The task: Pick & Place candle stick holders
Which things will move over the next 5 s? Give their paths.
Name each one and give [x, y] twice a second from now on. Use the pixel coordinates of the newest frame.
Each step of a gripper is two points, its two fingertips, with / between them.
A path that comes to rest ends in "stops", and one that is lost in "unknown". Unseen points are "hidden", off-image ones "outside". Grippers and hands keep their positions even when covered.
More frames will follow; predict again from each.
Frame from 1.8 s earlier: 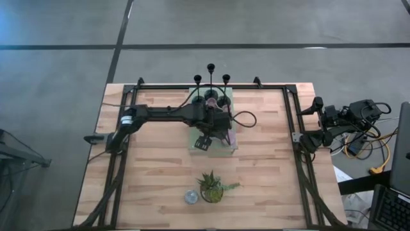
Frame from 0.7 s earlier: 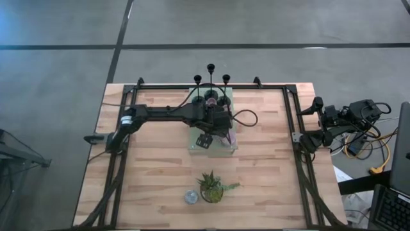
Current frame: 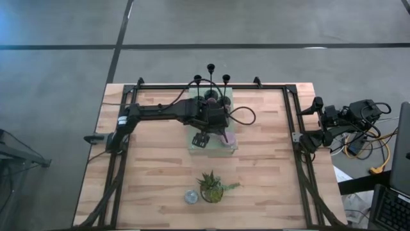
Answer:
robot's left gripper: [212, 119]/[207, 134] [201, 125]/[195, 144] [170, 144]/[166, 161] [172, 180]/[163, 195] [192, 180]/[191, 197] [184, 179]/[188, 194] [185, 181]/[188, 197] [185, 186]/[191, 202] [186, 191]/[193, 205] [189, 191]/[196, 204] [191, 193]/[198, 206]

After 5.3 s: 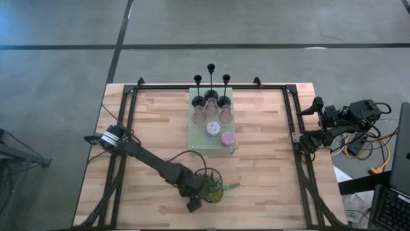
blue patterned round candle tin: [191, 197] [191, 197] hidden hidden hidden hidden [189, 191] [188, 188] [188, 182] [193, 163] [196, 145]
robot's left gripper: [190, 194]/[196, 208] [190, 193]/[196, 207] [188, 189]/[193, 204] [191, 189]/[195, 204] [192, 190]/[195, 203] [190, 189]/[193, 201] [190, 186]/[194, 198] [188, 182]/[191, 194] [189, 175]/[193, 188] [193, 154]/[198, 166] [194, 135]/[201, 145]

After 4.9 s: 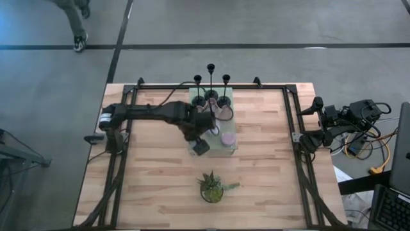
blue patterned round candle tin: [195, 146] [198, 138] stops
robot's left gripper: [194, 138]/[201, 149] [196, 130]/[205, 139] [195, 131]/[203, 139] [195, 134]/[204, 142] [195, 134]/[204, 143] [195, 134]/[204, 143] [194, 134]/[203, 143] [194, 134]/[204, 144] [195, 134]/[205, 143] [194, 128]/[205, 138] [199, 118]/[208, 129]

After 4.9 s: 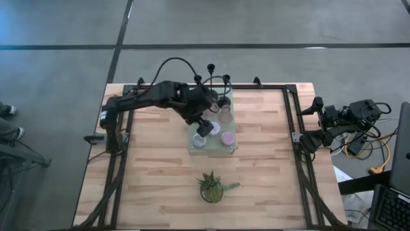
robot's left gripper: [197, 120]/[207, 131] [206, 112]/[211, 130] [198, 110]/[203, 128] [189, 114]/[190, 137] [171, 117]/[171, 134] [162, 122]/[162, 137] [160, 126]/[159, 140] [159, 131]/[157, 145] [147, 127]/[145, 141] [160, 135]/[158, 148] [161, 140]/[161, 141]

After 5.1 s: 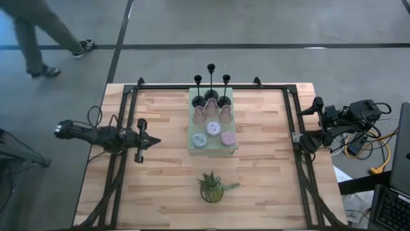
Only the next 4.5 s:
robot's right gripper: [300, 132]/[296, 115] [300, 132]/[296, 115] [300, 132]/[296, 115] [310, 123]/[303, 108] [278, 140]/[274, 120] [266, 140]/[265, 123] [261, 141]/[260, 126] stops

